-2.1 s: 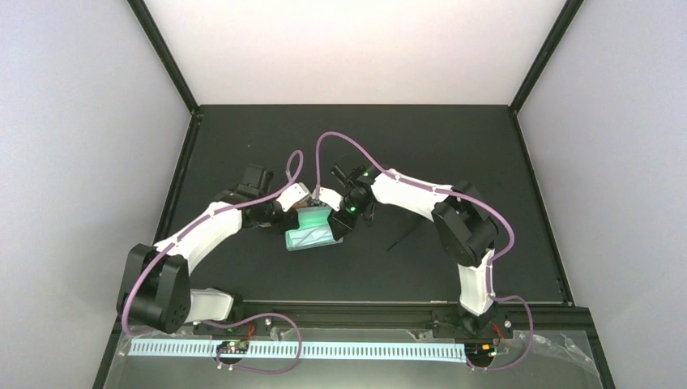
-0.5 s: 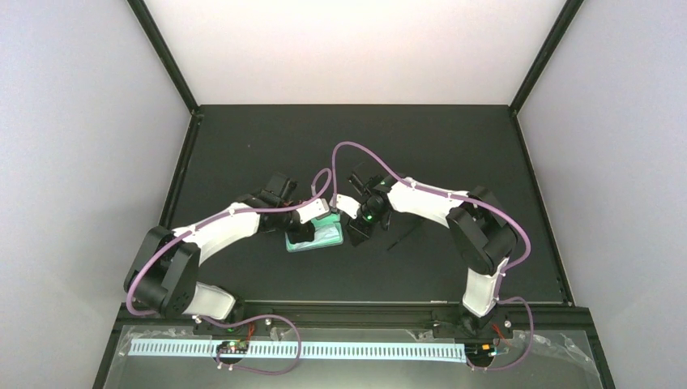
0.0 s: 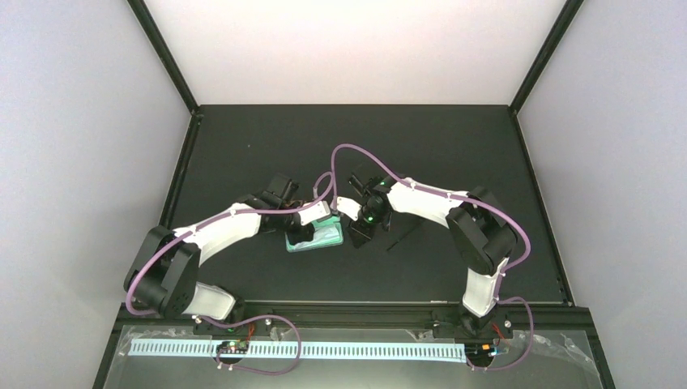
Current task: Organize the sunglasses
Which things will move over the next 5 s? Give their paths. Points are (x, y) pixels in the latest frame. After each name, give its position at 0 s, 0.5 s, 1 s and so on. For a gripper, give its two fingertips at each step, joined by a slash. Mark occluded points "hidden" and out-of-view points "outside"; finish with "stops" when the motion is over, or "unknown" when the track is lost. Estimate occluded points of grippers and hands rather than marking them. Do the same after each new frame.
left gripper: (307, 242)/(312, 239) (297, 254)/(304, 250) (294, 259)/(300, 256) (296, 253)/(303, 249) (296, 250)/(303, 247) (295, 249)/(302, 246) (294, 246)/(301, 243) (293, 240)/(300, 237) (291, 238)/(297, 234) (289, 236)/(295, 233) (288, 250)/(297, 246)
right gripper: (352, 245)/(357, 248) (349, 243)/(354, 246) (349, 240)/(354, 243) (351, 236)/(356, 240) (351, 236)/(356, 240) (351, 236)/(356, 240) (351, 236)/(356, 240) (351, 236)/(356, 240) (352, 235)/(357, 239) (354, 231)/(359, 235) (370, 223)/(378, 226)

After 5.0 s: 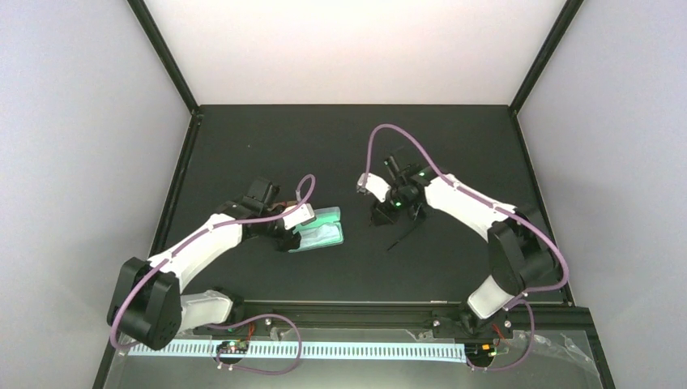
dark sunglasses: (399, 212) (399, 212) (399, 212) (399, 212) (395, 211) (388, 208) (383, 206) (383, 215) (383, 224) (383, 227) (381, 231)
left gripper: (288, 251)/(297, 247) (286, 257)/(299, 252) (286, 256)/(301, 250) (289, 252)/(305, 245) (302, 240)/(320, 232) (328, 223)/(346, 215) (350, 210)/(367, 202) (351, 217)/(366, 213) (352, 221)/(365, 222) (353, 220)/(367, 218) (355, 218)/(369, 215)
right gripper: (371, 222)/(379, 226) (400, 208)/(409, 215) (403, 200)/(414, 207) (401, 195)/(411, 201) (399, 193)/(406, 199) (395, 193)/(401, 198) (392, 193)/(397, 198) (387, 203)/(393, 207) (383, 211)/(389, 216) stops

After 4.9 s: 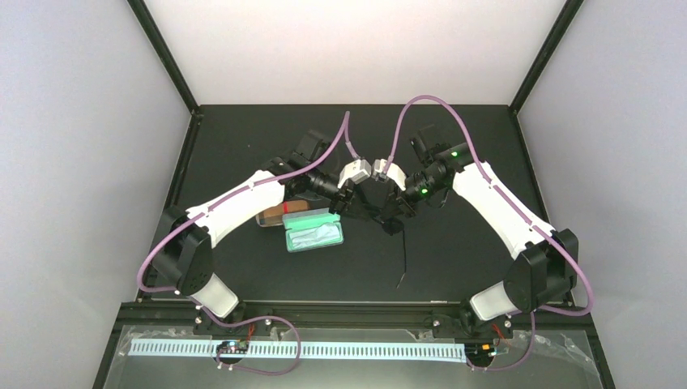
dark sunglasses: (382, 229) (376, 238) (368, 251) (367, 254) (367, 248) (368, 239) (368, 231) stops
left gripper: (354, 218)/(369, 215) (356, 218)/(369, 215) (361, 220)/(367, 218) (349, 211)/(354, 210) (340, 210)/(347, 208) (335, 212)/(345, 208) (332, 215)/(344, 210) (335, 237)/(347, 227) (339, 235)/(353, 225) stops
right gripper: (382, 213)/(391, 218) (380, 214)/(390, 218) (382, 217)/(391, 220) (381, 235)/(388, 239) (378, 240)/(386, 246) (381, 232)/(388, 237) (384, 224)/(389, 228) (378, 229)/(383, 232) stops

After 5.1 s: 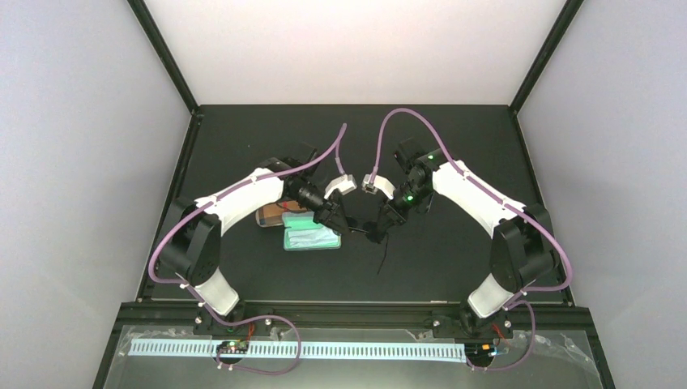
dark sunglasses: (364, 234) (364, 234) (364, 234) (364, 234) (364, 230) (362, 226) (361, 225) (362, 225) (364, 225) (368, 225) (377, 229)
right gripper: (377, 229)/(382, 232) (377, 229)/(383, 232) (378, 226)/(385, 230) (381, 216)/(387, 222) (392, 222)/(397, 230) (386, 228)/(391, 236) (374, 228)/(380, 236) (368, 227)/(374, 235) (363, 224)/(369, 232) (364, 225)/(371, 232) (375, 231)/(379, 236)

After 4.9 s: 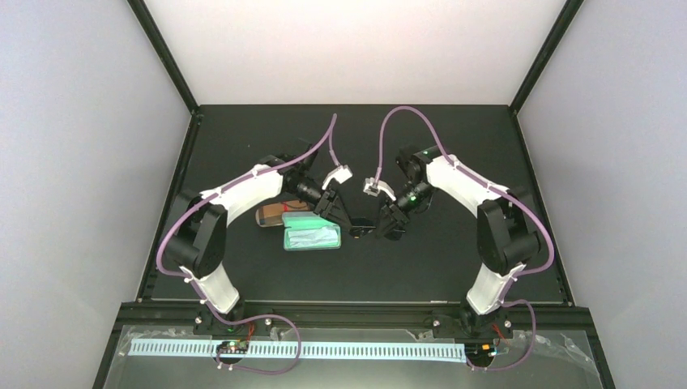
dark sunglasses: (377, 230) (368, 221) (331, 221) (321, 228) (318, 234) stops
left gripper: (346, 231)/(353, 226) (313, 198)/(322, 192) (269, 157)/(278, 150) (269, 159)/(278, 152) stops
right gripper: (375, 232)/(379, 236) (367, 226)/(371, 231) (331, 225)/(336, 231) (319, 234)/(324, 240) (316, 241)/(320, 246) (316, 244)/(320, 250) stops

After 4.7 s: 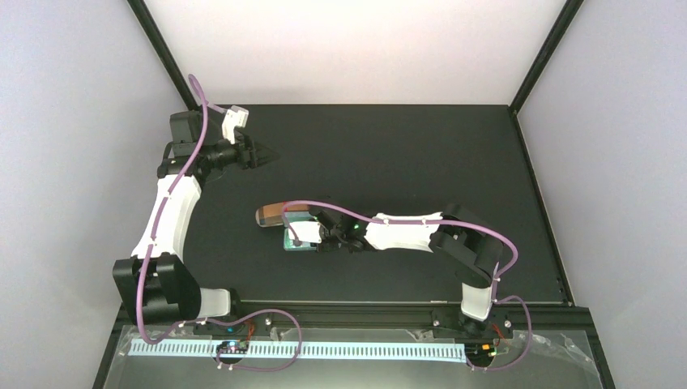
left gripper: (270, 162)/(280, 156) (270, 162)/(280, 156) (271, 162)/(281, 156) (271, 167)/(281, 160) (269, 185)/(282, 175) (266, 205)/(282, 193) (268, 216)/(285, 204) (270, 226)/(289, 213) (270, 221)/(287, 206) (269, 214)/(286, 199) (265, 211)/(280, 194)
right gripper: (317, 244)/(321, 251) (315, 244)/(319, 253) (312, 244)/(316, 253) (312, 243)/(316, 253) (320, 241)/(324, 251) (327, 238)/(332, 248) (329, 236)/(334, 245) (331, 234)/(337, 242) (327, 237)/(333, 244) (321, 241)/(326, 248) (310, 252)/(317, 259)

